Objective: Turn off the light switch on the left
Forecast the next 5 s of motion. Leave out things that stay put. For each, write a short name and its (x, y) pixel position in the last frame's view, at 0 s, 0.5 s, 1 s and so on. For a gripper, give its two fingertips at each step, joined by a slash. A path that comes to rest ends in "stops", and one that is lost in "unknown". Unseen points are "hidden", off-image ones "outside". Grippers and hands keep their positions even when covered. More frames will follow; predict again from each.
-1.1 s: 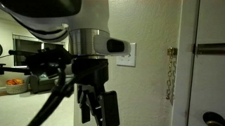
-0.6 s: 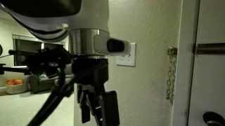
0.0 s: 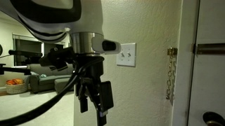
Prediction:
gripper: (102, 125)/(85, 113) (101, 99)/(87, 93) (101, 85)/(88, 81) (101, 86)/(88, 82) (97, 85)/(85, 81) (104, 75)/(93, 73) (110, 65)/(106, 64) (115, 56)/(114, 56) (119, 51)/(117, 51) (121, 52)/(121, 52) (122, 54)/(121, 54)

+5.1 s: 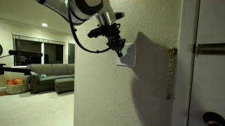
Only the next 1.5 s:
gripper: (121, 56)/(120, 56) (120, 57)/(119, 57) (113, 66)/(108, 66) (106, 84)/(96, 80)

